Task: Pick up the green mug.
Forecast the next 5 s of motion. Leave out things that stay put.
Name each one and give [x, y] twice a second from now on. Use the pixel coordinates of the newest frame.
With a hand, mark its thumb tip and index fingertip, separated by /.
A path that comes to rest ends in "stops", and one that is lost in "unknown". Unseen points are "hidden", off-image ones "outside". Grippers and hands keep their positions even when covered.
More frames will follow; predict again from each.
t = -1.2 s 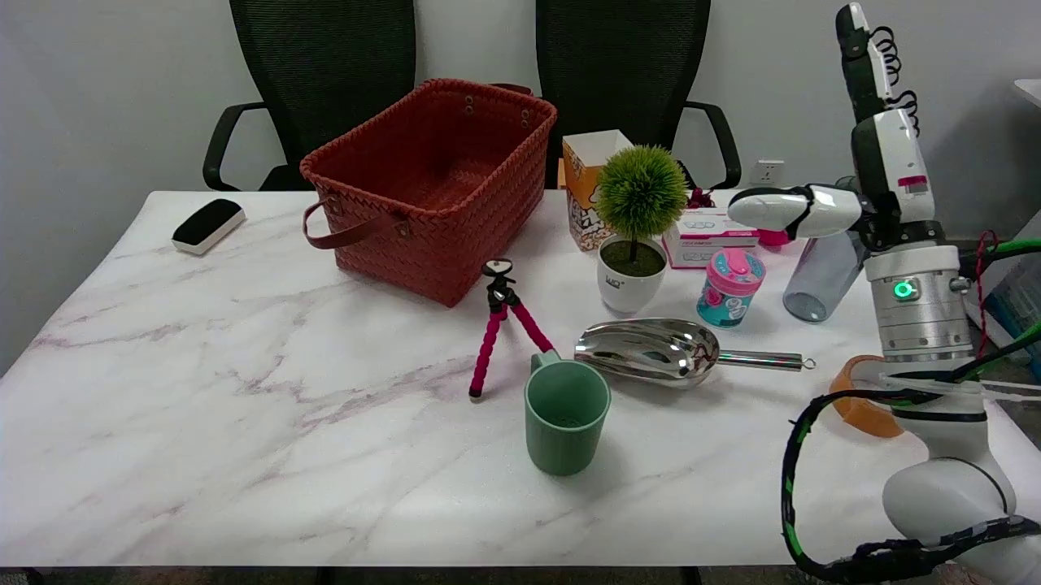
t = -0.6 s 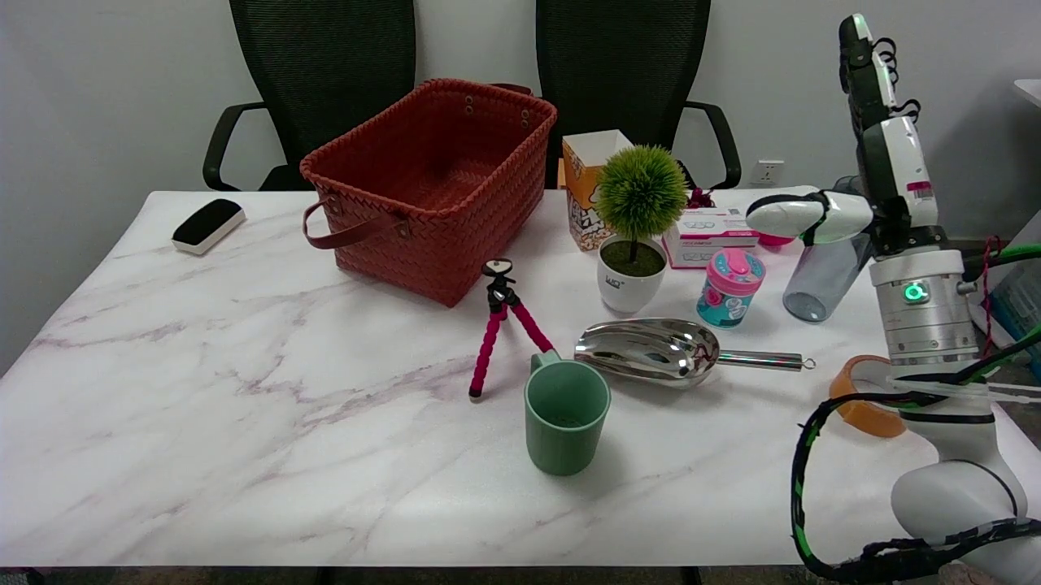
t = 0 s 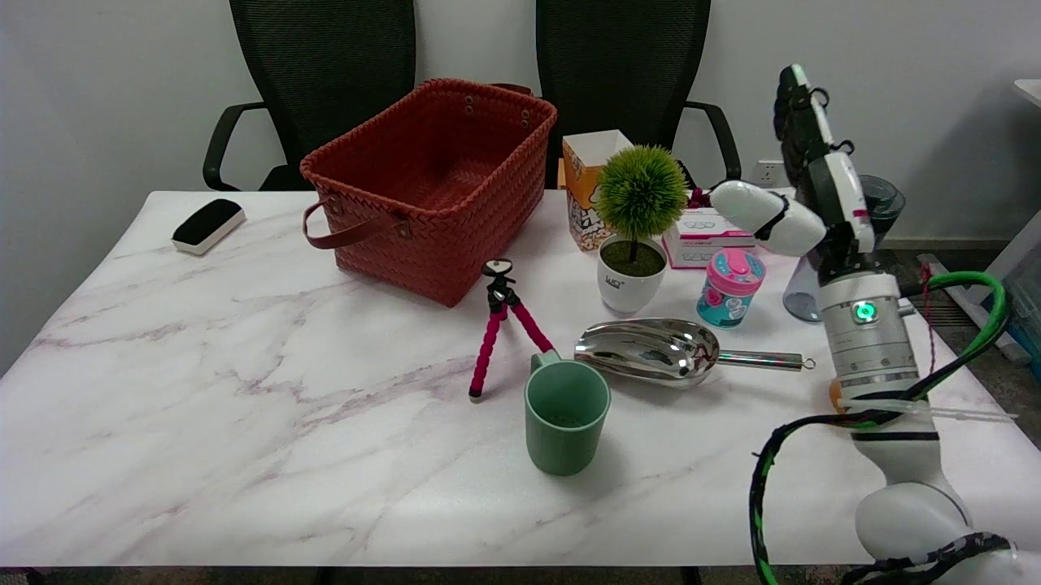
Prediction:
five-fingered robot hand: [714, 195]/[794, 70] [708, 263]/[774, 117] [685, 387]/[763, 172] [655, 476]/[713, 236] [628, 539]/[659, 293] [612, 535]/[630, 304] [595, 520]/[605, 305] [575, 500]/[588, 308] [567, 488]/[584, 315] [565, 486]/[581, 319] [562, 488]/[576, 327]

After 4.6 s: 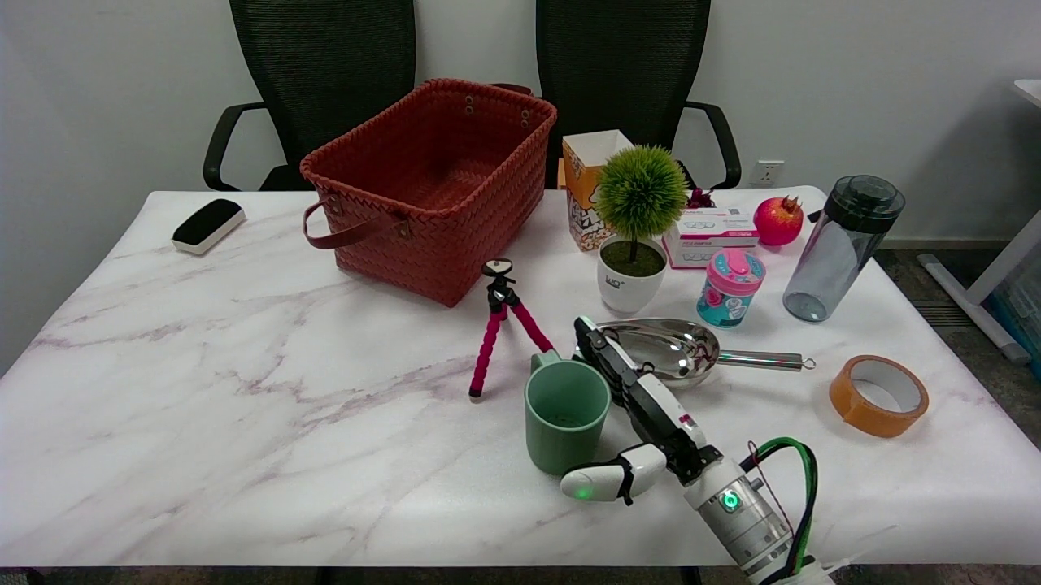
green mug: [564, 414] [564, 414] [564, 414] [564, 414] [562, 415] [557, 416] [557, 422] [561, 434] [563, 435] [568, 425] [577, 400]
five-fingered robot hand: [564, 486]/[581, 320] [561, 489]/[574, 328] [555, 492]/[569, 330] [551, 488]/[567, 328] [545, 485]/[562, 327] [538, 484]/[554, 328] [532, 483]/[538, 345] [532, 480]/[521, 373] [540, 472]/[522, 379] [549, 459]/[526, 369] [560, 436]/[535, 341]

